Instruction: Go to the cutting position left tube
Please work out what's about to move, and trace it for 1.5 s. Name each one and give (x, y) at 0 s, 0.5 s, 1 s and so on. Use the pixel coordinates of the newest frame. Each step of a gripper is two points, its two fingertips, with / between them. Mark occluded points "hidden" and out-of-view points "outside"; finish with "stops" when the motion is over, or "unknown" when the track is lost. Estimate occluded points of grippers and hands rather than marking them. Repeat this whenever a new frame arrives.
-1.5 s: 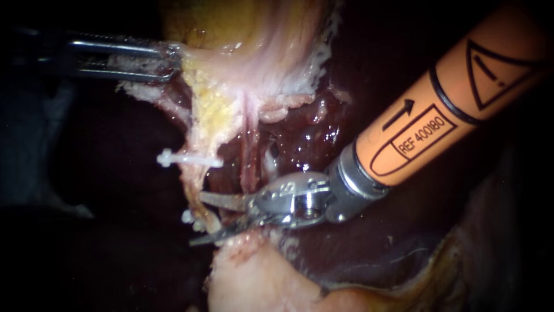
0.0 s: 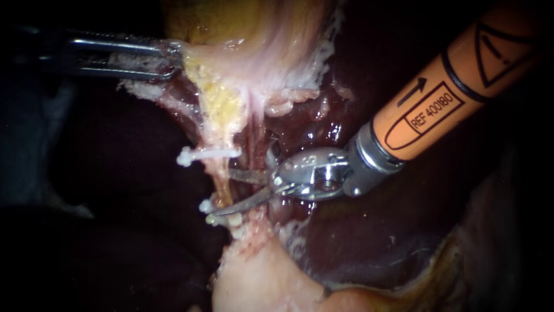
pale tissue tube with white clips: (220, 174) (221, 174) (214, 178) (214, 196)
right gripper: (216, 172)/(208, 215) (188, 172)/(187, 215) (169, 177)/(164, 221) (161, 198)/(158, 248)

